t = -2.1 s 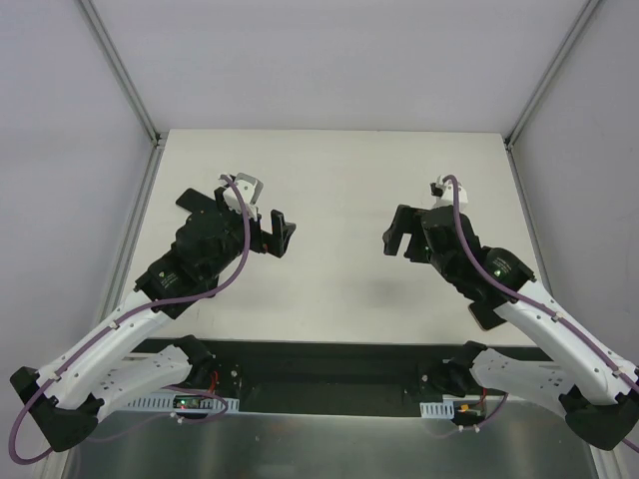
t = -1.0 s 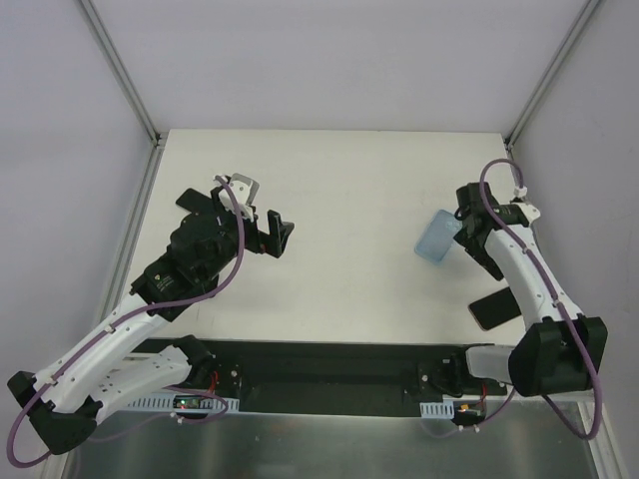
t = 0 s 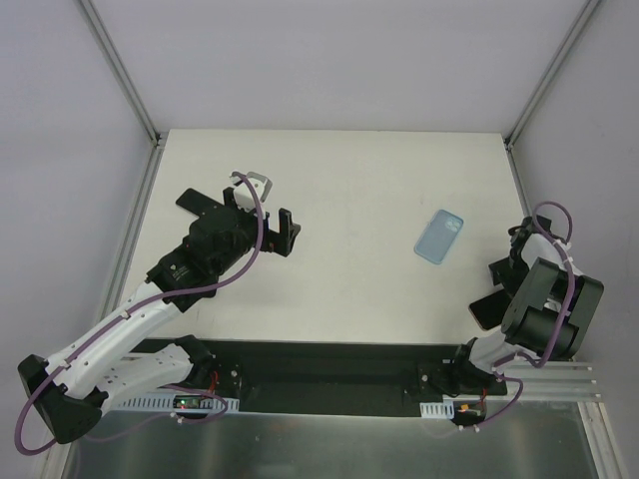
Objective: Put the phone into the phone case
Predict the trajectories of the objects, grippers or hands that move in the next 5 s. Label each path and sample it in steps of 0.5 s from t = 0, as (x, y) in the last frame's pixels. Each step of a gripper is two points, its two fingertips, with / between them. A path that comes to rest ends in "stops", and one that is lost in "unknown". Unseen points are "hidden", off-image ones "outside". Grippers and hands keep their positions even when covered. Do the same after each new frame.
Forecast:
black phone: (496, 307) (496, 307) (496, 307) (496, 307) (494, 306) (490, 302) (489, 300) (488, 297) (488, 296) stops
robot's right gripper: (499, 286)/(516, 314) (500, 288)/(520, 315) (503, 293)/(522, 320) (507, 291)/(524, 318) (487, 274)/(508, 296) (516, 297)/(527, 313) (514, 303)/(525, 317) (494, 279)/(509, 296) (482, 269)/(508, 292) (485, 277)/(508, 302) (482, 276)/(504, 298)

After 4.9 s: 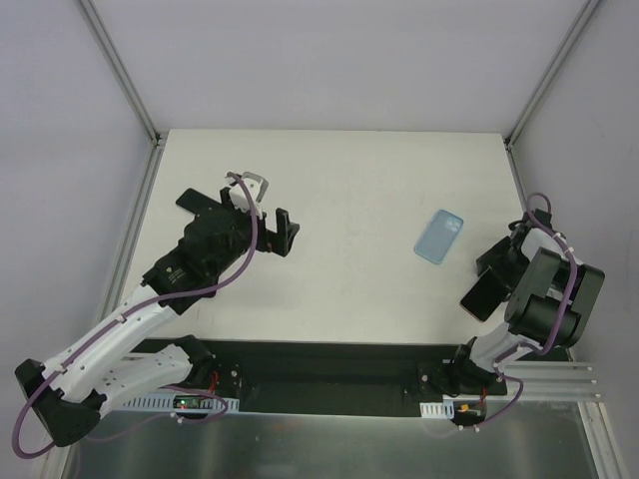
black phone: (485, 293) (484, 292) (483, 291) (483, 291) (483, 291) (483, 291) (482, 291) (472, 287) (453, 281) (436, 281) (421, 281)
light blue phone case: (439, 237) (439, 237) (439, 237) (439, 237) (439, 237) (439, 237) (439, 238) (424, 248) (357, 264) (339, 275) (339, 275)
robot's left gripper: (263, 209)/(299, 224) (307, 198)/(330, 204) (382, 215)/(397, 220) (409, 234)/(422, 242) (409, 237)/(420, 246) (414, 241)/(422, 248) (416, 245)/(421, 248) (394, 252)/(395, 253) (330, 272)/(331, 273) (320, 295)/(333, 296) (293, 251)/(311, 249)
robot's right gripper: (482, 276)/(505, 299) (481, 275)/(502, 295) (480, 275)/(501, 295) (480, 274)/(501, 294) (479, 274)/(501, 294) (479, 274)/(500, 294) (479, 274)/(500, 294) (466, 270)/(490, 287) (440, 267)/(466, 278) (423, 269)/(449, 276) (407, 270)/(433, 276)

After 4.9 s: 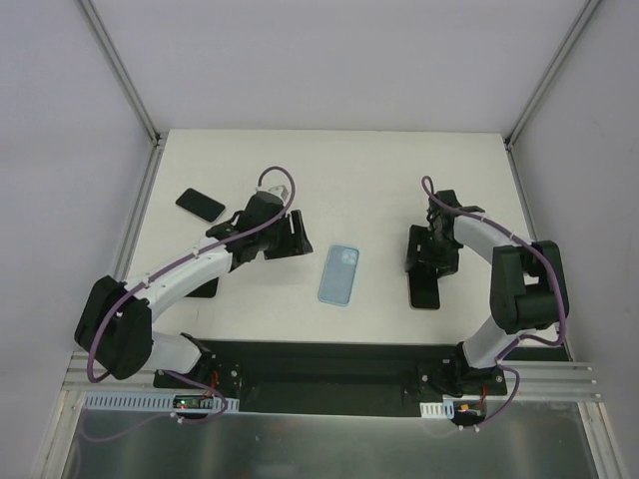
black phone: (423, 281) (403, 281) (375, 275) (354, 269) (352, 267) (352, 267) (349, 269) (343, 273) (344, 276) stops
robot's left gripper: (293, 252)/(312, 249) (306, 267)/(316, 265) (329, 285)/(335, 284) (305, 273)/(314, 271) (304, 273)/(309, 272) (315, 280)/(318, 279) (319, 281)/(321, 280) (320, 282)/(322, 281) (326, 287)/(328, 286) stops
robot's right gripper: (408, 270)/(435, 276) (389, 266)/(413, 274) (367, 262)/(389, 273) (346, 253)/(359, 259) (356, 252)/(378, 257) (358, 267)/(376, 269) (353, 273)/(363, 274) (349, 276)/(357, 277) (348, 280)/(360, 283) (373, 276)/(377, 276) (373, 288)/(376, 288)

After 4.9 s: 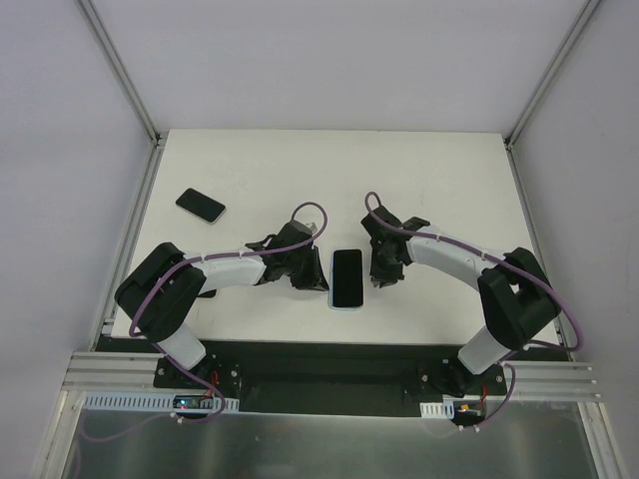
robot's left gripper: (327, 288)/(329, 287) (330, 291)/(332, 291) (325, 288)/(335, 286) (320, 261)/(332, 259) (318, 268)/(329, 265) (320, 270)/(330, 268) (323, 270)/(331, 268) (324, 271)/(332, 269) (329, 271)/(334, 270) stops
robot's right gripper: (376, 285)/(380, 285) (362, 291)/(365, 292) (371, 283)/(379, 284) (357, 283)/(364, 284) (356, 288)/(359, 288) (364, 284)/(369, 284) (357, 291)/(361, 291) (356, 291)/(359, 292) (352, 286)/(373, 288) (340, 271)/(359, 279) (343, 271)/(357, 278)

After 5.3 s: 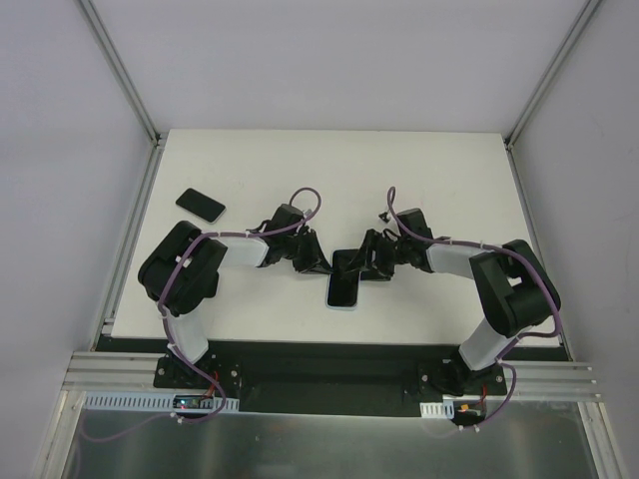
black phone: (344, 278) (344, 277) (344, 276) (345, 277) (347, 279) (347, 279) (347, 279) (347, 280) (346, 280) (349, 270) (352, 260)
light blue phone case: (343, 279) (343, 279) (343, 278) (345, 278) (347, 280) (347, 280) (347, 280) (347, 281) (347, 281) (350, 271) (352, 260)
robot's right gripper: (345, 270)/(356, 277) (348, 271)/(353, 274) (348, 270)/(350, 272) (348, 274)/(351, 276) (345, 277)/(353, 282) (348, 291)/(353, 294) (347, 290)/(354, 295) (346, 298)/(352, 302) (350, 303)/(351, 304) (352, 298)/(354, 299) (356, 287)/(357, 287)

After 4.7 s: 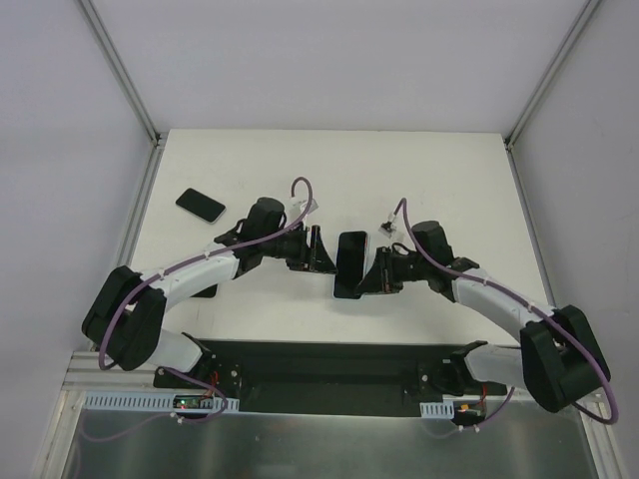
black phone: (350, 264) (352, 258) (350, 256) (351, 260) (350, 265) (350, 268) (351, 269) (352, 266) (357, 244) (365, 231) (362, 234)
light blue phone case: (351, 265) (352, 258) (350, 256) (351, 261) (350, 265) (350, 269) (351, 270) (352, 266) (357, 245) (365, 233) (362, 235)
robot's left gripper: (328, 270)/(338, 270) (336, 268)/(343, 270) (346, 265)/(346, 265) (345, 268)/(345, 268) (343, 273)/(343, 273) (342, 276)/(343, 276) (345, 276)/(345, 276) (345, 278)/(346, 278) (356, 247)/(358, 247) (363, 237)/(365, 236) (350, 240)/(361, 235)
robot's right gripper: (355, 291)/(356, 291) (356, 286)/(357, 286) (354, 288)/(355, 287) (353, 281)/(361, 278) (362, 241)/(371, 243) (365, 242)/(366, 242) (365, 243)/(370, 244) (365, 241)/(377, 245) (387, 242)/(412, 249) (397, 258)/(426, 266) (397, 263)/(426, 271)

